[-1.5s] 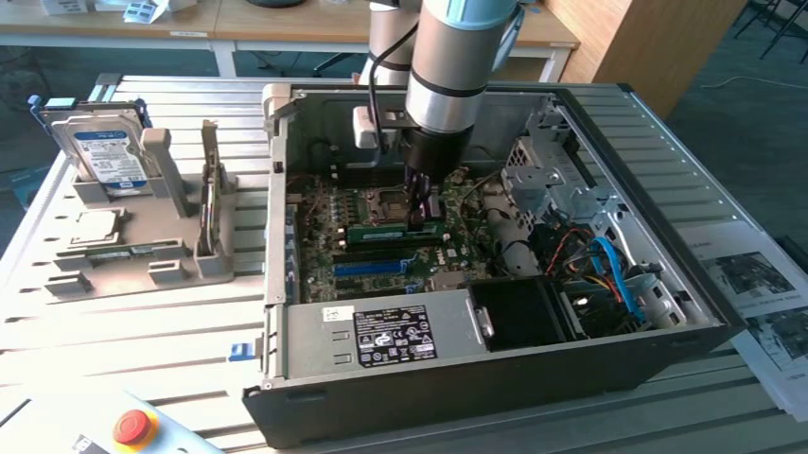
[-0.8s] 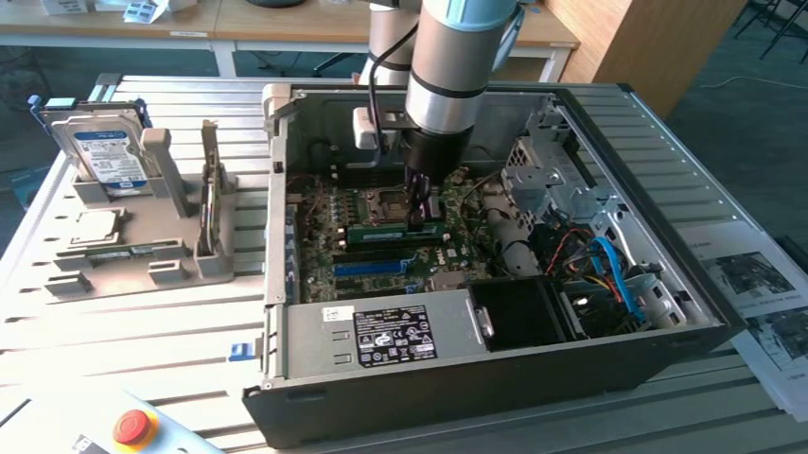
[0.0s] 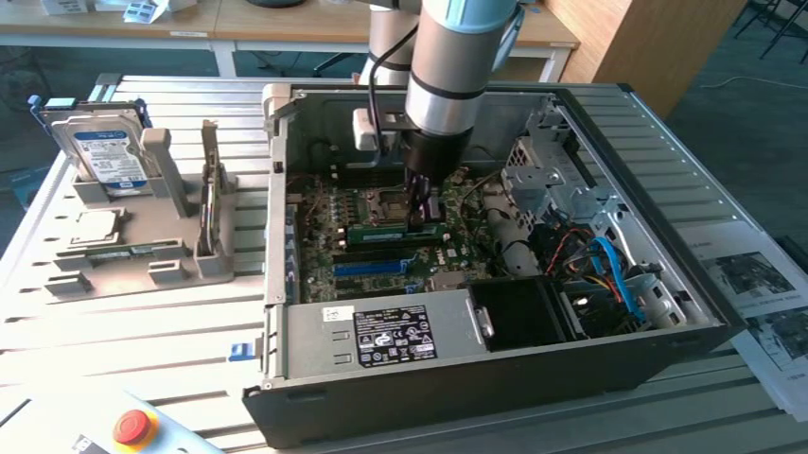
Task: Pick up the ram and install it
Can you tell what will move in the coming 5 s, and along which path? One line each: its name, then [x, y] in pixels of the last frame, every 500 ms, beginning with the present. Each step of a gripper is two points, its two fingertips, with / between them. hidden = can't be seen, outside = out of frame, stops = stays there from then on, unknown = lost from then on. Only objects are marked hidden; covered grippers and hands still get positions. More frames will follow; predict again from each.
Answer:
gripper: [413, 230]/[413, 231] [413, 231]/[413, 232] [413, 231]/[413, 233] [413, 232]/[413, 233] [412, 233]/[413, 234] [412, 233]/[413, 234] [412, 233]/[413, 234] [412, 232]/[413, 235] [411, 223]/[415, 242] [412, 216]/[417, 235] [413, 212]/[417, 231]

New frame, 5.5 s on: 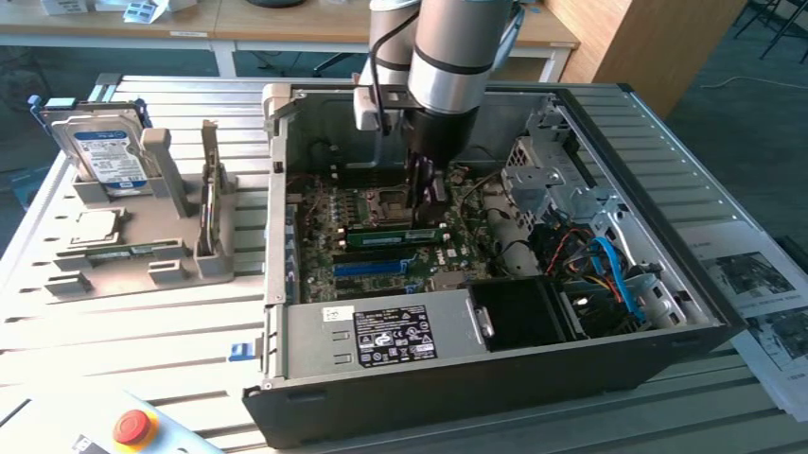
gripper: [414, 208]/[418, 227] [414, 207]/[419, 226] [414, 207]/[419, 226] [415, 202]/[420, 221] [416, 198]/[421, 217] [416, 198]/[421, 217] [416, 195]/[421, 214] [417, 190]/[422, 209] [418, 185]/[424, 204] [419, 181]/[425, 200] [420, 176]/[426, 195]

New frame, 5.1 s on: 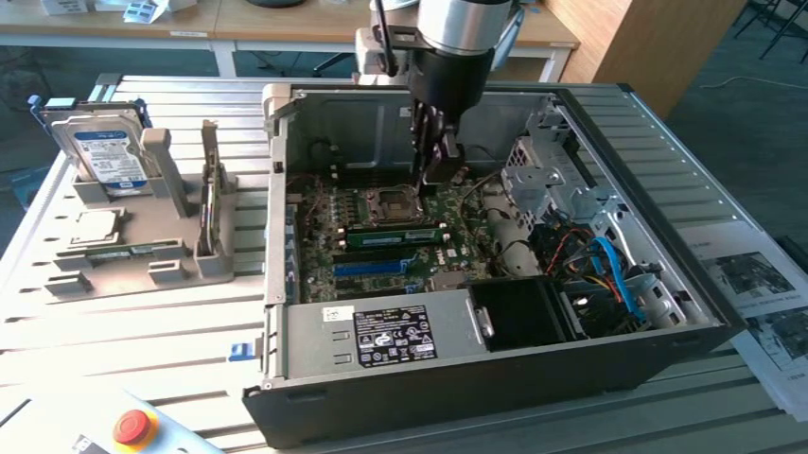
gripper: [421, 175]/[426, 194] [421, 174]/[426, 193] [421, 174]/[426, 193] [421, 174]/[426, 193] [422, 177]/[425, 190] [423, 183]/[424, 184] [423, 184]/[423, 184] [423, 184]/[423, 184] [423, 184]/[423, 184] [428, 183]/[428, 184] [438, 183]/[438, 183]

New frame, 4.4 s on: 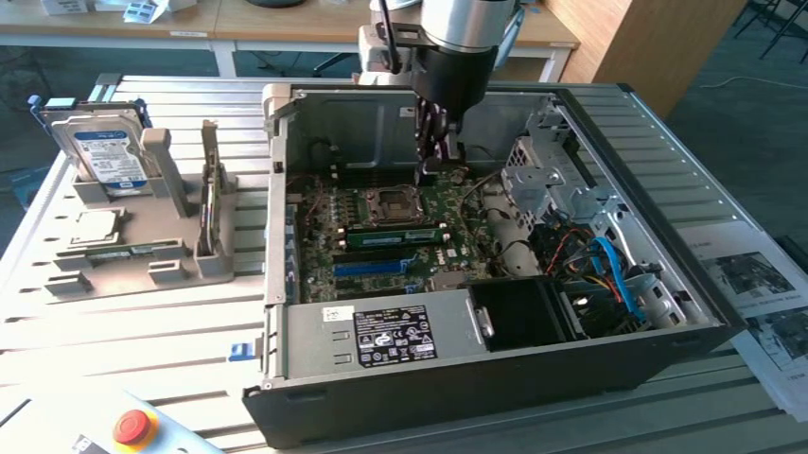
gripper: [426, 184]/[426, 184] [436, 183]/[436, 183] [448, 183]/[448, 183] [460, 182]/[460, 183] [470, 182]/[470, 182] [471, 182]/[471, 182] [471, 182]/[471, 182] [470, 182]/[471, 182] [469, 186]/[469, 186] [468, 189]/[468, 189] [467, 193]/[467, 193]

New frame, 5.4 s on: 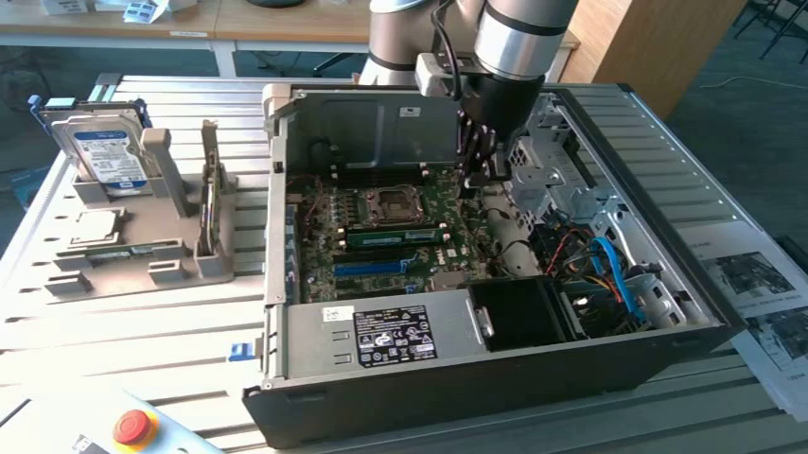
gripper: [466, 196]/[466, 196] [465, 200]/[465, 200] [464, 202]/[464, 202] [464, 204]/[464, 204] [463, 204]/[463, 204] [463, 205]/[463, 205] [463, 206]/[463, 206] [462, 209]/[462, 209] stops

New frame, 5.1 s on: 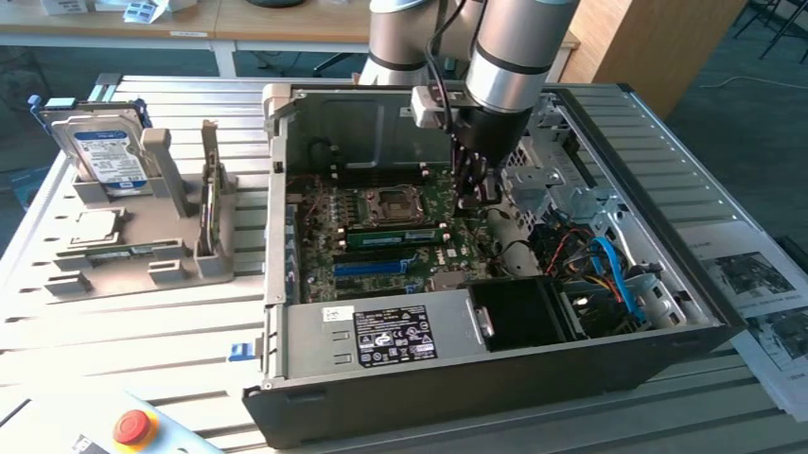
gripper: [460, 215]/[460, 215] [454, 216]/[454, 216] [450, 216]/[450, 216] [450, 217]/[450, 217] [449, 222]/[449, 222] stops

